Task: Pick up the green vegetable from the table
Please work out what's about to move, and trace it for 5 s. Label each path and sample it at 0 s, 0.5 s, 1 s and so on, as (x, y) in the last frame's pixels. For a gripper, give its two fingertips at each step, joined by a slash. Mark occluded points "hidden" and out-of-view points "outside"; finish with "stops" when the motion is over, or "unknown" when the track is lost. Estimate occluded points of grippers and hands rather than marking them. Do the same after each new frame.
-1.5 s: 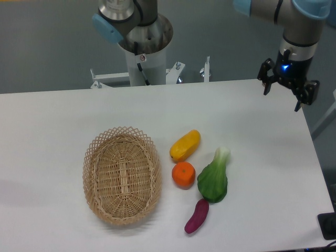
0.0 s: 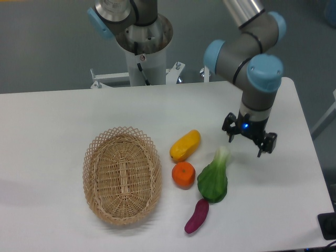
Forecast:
green bok choy: (214, 177) (216, 179) (218, 180) (223, 182) (235, 180) (239, 172) (243, 167) (245, 166) (244, 167) (242, 168) (241, 164)
gripper: (259, 155)/(232, 141) (240, 159)/(216, 145) (230, 159)/(217, 151) (236, 160)/(229, 155) (250, 157)/(242, 153) (252, 143)/(243, 138) (258, 139)/(248, 135) (260, 139)/(250, 135) (258, 140)/(249, 136) (257, 142)/(247, 138) (260, 137)/(250, 132)

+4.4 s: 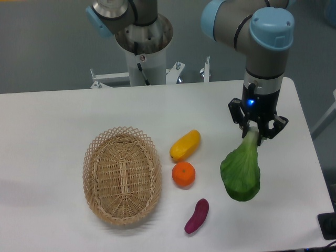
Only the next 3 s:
green bok choy: (242, 169) (241, 164) (243, 162) (245, 160) stops
gripper: (257, 142)/(248, 138) (258, 139)/(249, 135) (262, 135)/(253, 130) stops

